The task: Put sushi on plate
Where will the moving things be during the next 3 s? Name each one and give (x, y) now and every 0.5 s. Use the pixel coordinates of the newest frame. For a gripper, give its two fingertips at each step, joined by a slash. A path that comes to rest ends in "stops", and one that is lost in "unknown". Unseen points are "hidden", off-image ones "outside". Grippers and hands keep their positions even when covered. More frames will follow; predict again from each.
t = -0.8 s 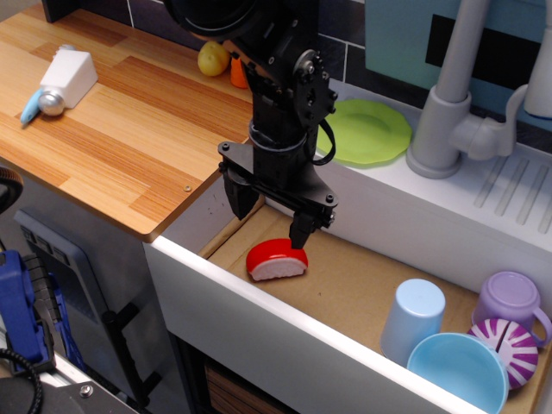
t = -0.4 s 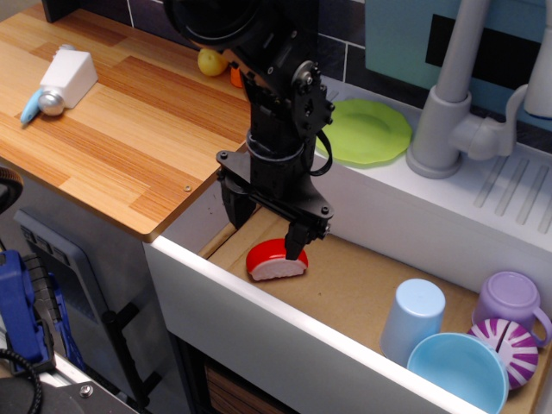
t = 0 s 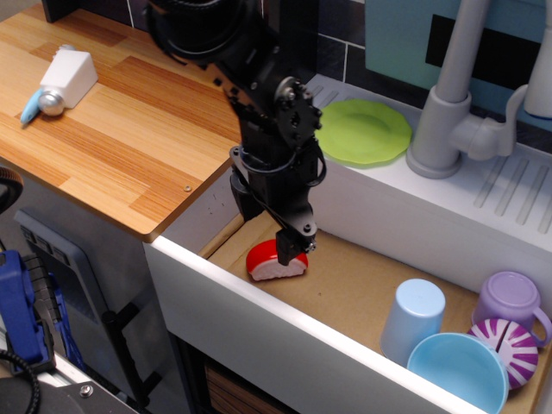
red and white sushi: (277, 260) (277, 260) (277, 260) (277, 260) (279, 237) (283, 210) (285, 193)
black gripper: (246, 221)/(283, 266) (256, 224)/(288, 266) (264, 230)/(290, 270) (268, 240)/(287, 281) (269, 225)/(291, 260) (270, 202)/(296, 231) (270, 189)/(299, 214)

